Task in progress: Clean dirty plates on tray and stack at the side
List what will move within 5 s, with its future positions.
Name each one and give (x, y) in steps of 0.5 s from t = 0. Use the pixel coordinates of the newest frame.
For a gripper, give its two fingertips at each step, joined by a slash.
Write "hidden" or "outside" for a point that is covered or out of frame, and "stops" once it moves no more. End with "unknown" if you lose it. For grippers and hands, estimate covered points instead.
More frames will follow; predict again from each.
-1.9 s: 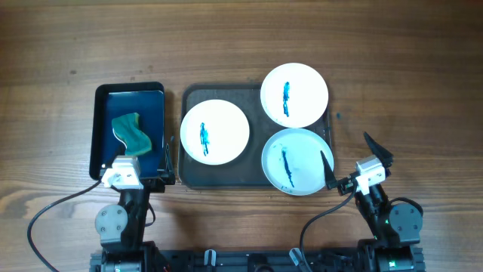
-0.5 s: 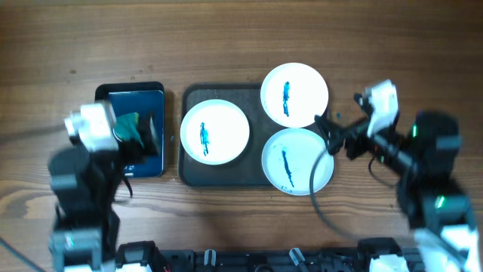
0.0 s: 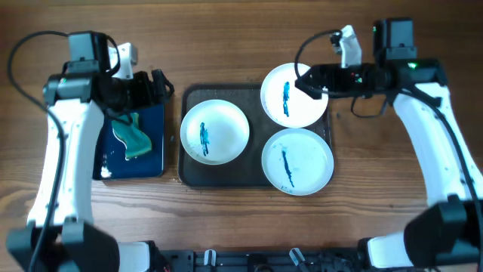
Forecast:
green sponge: (131, 134) (131, 134) (131, 134) (131, 134) (131, 134) (131, 134) (132, 135) (134, 137) (154, 121) (186, 118) (205, 125)
white plate with blue smear: (214, 131) (214, 131) (216, 131) (217, 131) (215, 129) (212, 126) (209, 123) (207, 123) (205, 123) (220, 124) (219, 123)
robot's left gripper: (138, 99)/(172, 89) (126, 108)/(158, 91) (116, 110)/(148, 92) (118, 109)/(150, 90) (118, 110)/(151, 91) (125, 133)/(150, 118) (127, 137)/(145, 127) (137, 140)/(138, 140) (145, 124)/(145, 124) (187, 121)/(187, 121) (209, 130)/(209, 130)
robot's right gripper: (296, 84)/(321, 81) (237, 120)/(252, 118) (241, 126)/(246, 126) (240, 117)/(247, 117) (245, 124)/(250, 124) (240, 123)/(241, 123) (240, 123)/(240, 123) (239, 122)/(239, 122) (237, 122)/(237, 122) (256, 124)/(257, 124) (246, 121)/(246, 121)

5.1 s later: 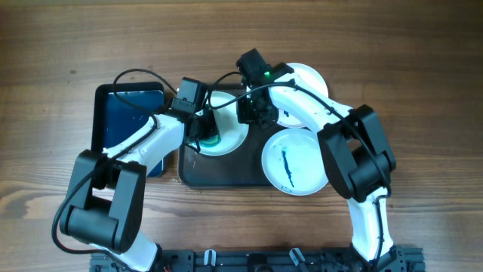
green sponge: (208, 127) (214, 118) (229, 113) (213, 125) (210, 122) (223, 113) (219, 120) (229, 125) (227, 127) (206, 103) (186, 83)
white plate with blue smear: (217, 123) (217, 119) (217, 121) (217, 122) (216, 121) (216, 120) (216, 121) (216, 122) (216, 124) (218, 123) (223, 114)
robot's left gripper: (211, 130)/(211, 130) (213, 119)/(213, 119) (224, 117)/(225, 117) (208, 128)/(209, 128) (208, 114)/(208, 114) (236, 122)/(236, 122) (206, 133)/(206, 133) (222, 118)/(222, 118) (213, 132)/(213, 132) (222, 116)/(222, 116) (182, 89)/(182, 89)
robot's right gripper: (246, 121)/(247, 121) (246, 119)/(246, 119) (246, 119)/(246, 119) (246, 119)/(246, 119) (245, 120)/(245, 120) (245, 120)/(245, 120) (244, 120)/(245, 120) (244, 120)/(244, 120) (244, 121)/(244, 121) (244, 122)/(244, 122) (269, 100)/(269, 100)

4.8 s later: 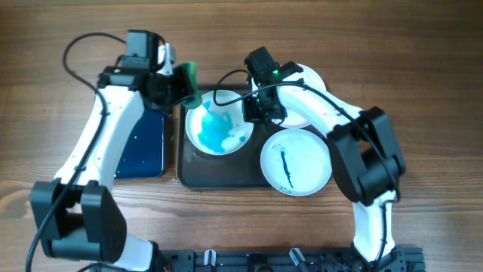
green sponge: (189, 85) (182, 80) (174, 76) (171, 75) (169, 74) (171, 73) (173, 71) (177, 66) (177, 68) stops
white plate with blue smear: (219, 122) (230, 100) (241, 79) (288, 70) (335, 62) (356, 89) (372, 111) stops
robot's left gripper: (190, 91)/(190, 91) (178, 88)/(178, 88) (176, 83)/(176, 83) (174, 80)/(175, 80) (170, 80)/(171, 80) (173, 80)/(173, 79) (174, 77)/(174, 77) (178, 71)/(178, 71) (178, 73)/(178, 73) stops
robot's right gripper: (253, 118)/(253, 118) (274, 87)/(275, 87) (268, 82)/(268, 81) (273, 94)/(273, 94) (370, 79)/(371, 79) (401, 121)/(401, 122) (380, 121)/(393, 135) (321, 150)/(336, 154) (326, 167)/(332, 168) (326, 166)/(334, 167) (327, 169)/(335, 170)

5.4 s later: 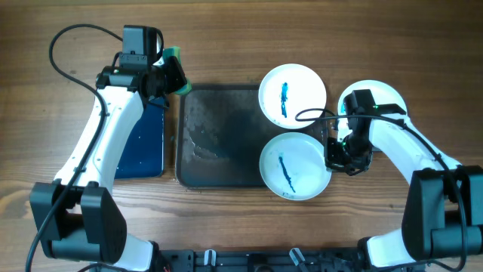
green sponge: (177, 70) (177, 70) (177, 70) (177, 75) (183, 89) (194, 109) (206, 128) (206, 122) (212, 119) (224, 124) (226, 137)
pale blue plate with blue smear: (295, 166) (248, 149) (228, 134) (226, 132) (222, 131) (218, 128) stops
robot's left gripper: (178, 76)/(178, 76) (178, 76)/(178, 76) (178, 76)/(178, 76) (178, 81)/(178, 80) (178, 94)/(178, 94) (197, 116)/(198, 116) (208, 134)/(208, 134) (221, 119)/(221, 119) (214, 133)/(214, 133) (214, 121)/(214, 121) (233, 145)/(233, 145)
robot's right gripper: (328, 169)/(329, 169) (282, 150)/(283, 150) (259, 137)/(259, 137) (252, 127)/(266, 129) (250, 128)/(255, 129) (249, 129)/(249, 129) stops

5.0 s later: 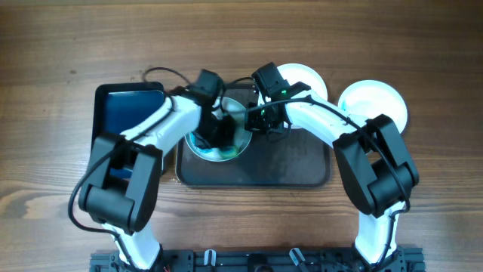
green sponge: (226, 137) (230, 116) (217, 131) (220, 130) (225, 117) (189, 81) (175, 73) (171, 71) (171, 71) (177, 73) (185, 75)
pale blue plate with blue smear: (219, 128) (220, 124) (218, 129) (218, 123) (219, 123) (219, 125) (221, 124) (224, 122) (275, 110) (389, 88) (378, 113)
robot's left gripper: (233, 145)/(233, 145) (218, 121)/(218, 121) (219, 148)/(219, 148) (211, 126)/(212, 126) (225, 118)/(225, 118) (194, 94)/(194, 94) (167, 75)/(167, 75) (168, 76)/(168, 75) (172, 76)/(172, 76) (180, 79)/(181, 79) (186, 80)/(186, 80)
robot's right gripper: (250, 128)/(250, 128) (250, 127)/(250, 127) (248, 129)/(249, 129) (250, 125)/(250, 125) (251, 125)/(251, 125) (249, 126)/(250, 126) (265, 101)/(266, 101) (265, 92)/(266, 92) (271, 104)/(271, 104) (419, 120)/(419, 120) (381, 119)/(393, 130)

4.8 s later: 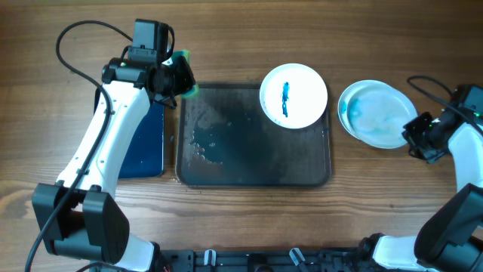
green sponge: (185, 74) (185, 76) (185, 78) (185, 79) (185, 80) (189, 87) (205, 107) (214, 124) (218, 130) stops
pale blue plate with blue smear: (381, 116) (373, 110) stops
white plate with blue smear: (294, 95) (294, 95) (294, 95) (292, 98) (280, 105) (235, 124) (228, 128) (226, 128) (224, 129) (222, 131) (220, 132)
robot's left gripper: (186, 80)/(186, 80) (186, 82)/(186, 82) (185, 84)/(186, 84) (185, 85)/(185, 85) (185, 85)/(185, 85) (185, 90)/(185, 90) (211, 111)/(211, 111) (219, 136)/(219, 136) (218, 125)/(218, 125) (219, 122)/(219, 122) (220, 118)/(220, 118)
robot's right gripper: (404, 135)/(410, 144) (345, 73)/(363, 81) (321, 89)/(329, 89) (321, 88)/(327, 88) (317, 105)/(318, 105) (264, 123)/(265, 123) (258, 133)/(259, 133) stops

